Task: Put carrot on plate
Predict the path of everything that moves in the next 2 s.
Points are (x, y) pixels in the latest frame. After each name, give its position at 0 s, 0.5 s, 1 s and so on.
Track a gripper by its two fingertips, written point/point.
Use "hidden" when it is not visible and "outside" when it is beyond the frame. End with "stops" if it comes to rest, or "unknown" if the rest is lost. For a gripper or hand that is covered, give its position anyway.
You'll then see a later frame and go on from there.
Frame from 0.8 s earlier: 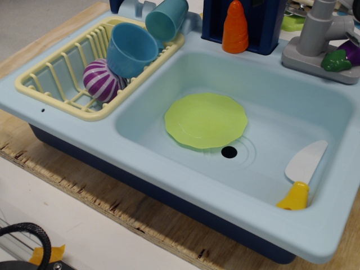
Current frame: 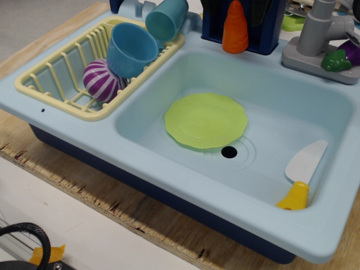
orange toy carrot: (235, 30) (235, 30) (236, 30) (223, 28) (210, 46)
black robot gripper: (211, 14)/(257, 20) (215, 13)/(254, 19) (222, 19)/(247, 23) (211, 18)/(232, 22) (198, 34)/(220, 39)

